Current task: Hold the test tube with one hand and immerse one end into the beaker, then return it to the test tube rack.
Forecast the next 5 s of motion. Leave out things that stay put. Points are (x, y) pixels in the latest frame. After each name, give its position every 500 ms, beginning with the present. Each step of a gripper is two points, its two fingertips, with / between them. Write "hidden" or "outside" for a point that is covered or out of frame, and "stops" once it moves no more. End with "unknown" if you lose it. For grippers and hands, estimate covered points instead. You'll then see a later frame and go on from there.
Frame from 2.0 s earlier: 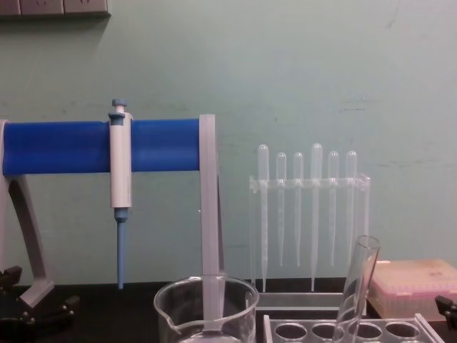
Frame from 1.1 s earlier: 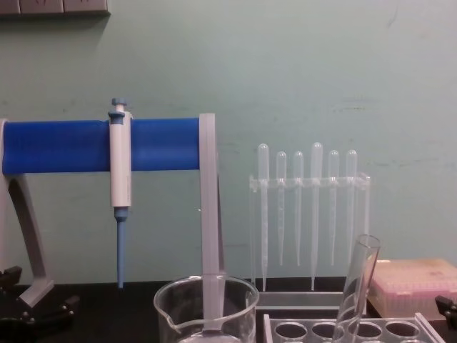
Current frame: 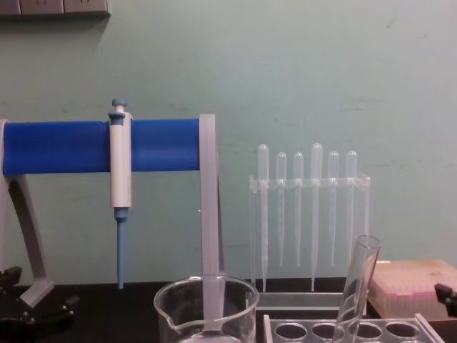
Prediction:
glass test tube with liquid: (346, 332) (346, 332) (346, 332) (346, 332) (346, 332) (346, 332) (346, 332) (345, 332) (344, 330) (341, 327) (339, 268)
robot's right gripper: (442, 293)/outside (453, 280)/outside outside (435, 318)/(440, 274) (377, 316)/(395, 273) (341, 294)/(370, 255) (337, 300)/(367, 261) (340, 292)/(362, 264) (350, 282)/(358, 271) (349, 276)/(357, 267) (339, 203)/(346, 197)

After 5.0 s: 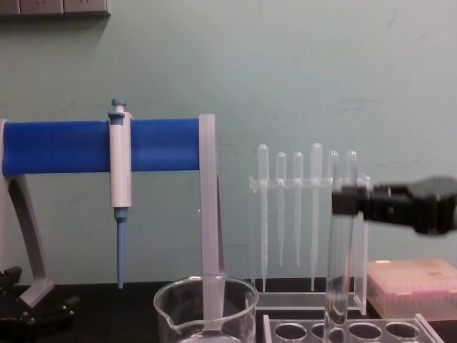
glass test tube with liquid: (339, 268) (335, 204) (334, 196) (334, 193) stops
robot's right gripper: (339, 203)/(346, 197) (334, 136)/(341, 133) (334, 125)/(341, 122) stops

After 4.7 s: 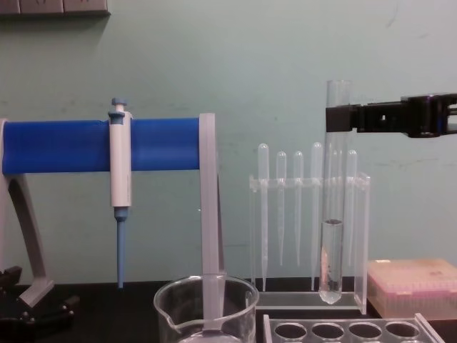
glass test tube with liquid: (334, 192) (334, 192) (334, 192) (326, 187) (277, 163) (231, 180) (216, 220) (213, 254) (215, 276) (218, 289) (220, 298)
robot's right gripper: (334, 123)/(341, 120) (334, 123)/(341, 120) (334, 123)/(341, 120) (330, 122)/(338, 119) (275, 92)/(284, 91) (221, 107)/(231, 104) (209, 158)/(220, 154) (207, 193)/(217, 187) (211, 217)/(221, 210) (211, 240)/(222, 232) (214, 249)/(225, 240)

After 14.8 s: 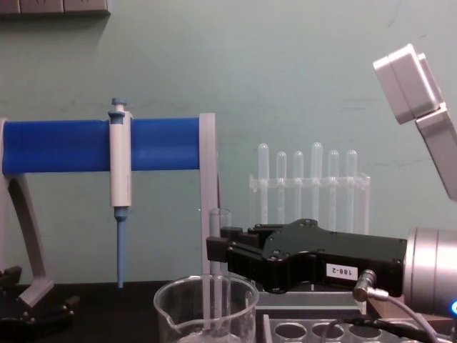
glass test tube with liquid: (221, 302) (221, 302) (221, 302) (221, 302) (220, 289) (222, 231) (242, 159) (291, 175) (348, 212) (351, 250) (347, 269)
robot's right gripper: (214, 248)/(225, 240) (214, 248)/(225, 240) (214, 248)/(225, 240) (214, 248)/(225, 240) (214, 238)/(225, 229) (217, 164)/(228, 158) (238, 87)/(249, 84) (321, 86)/(329, 83) (364, 141)/(371, 136) (349, 189)/(356, 183) (346, 206)/(353, 200)

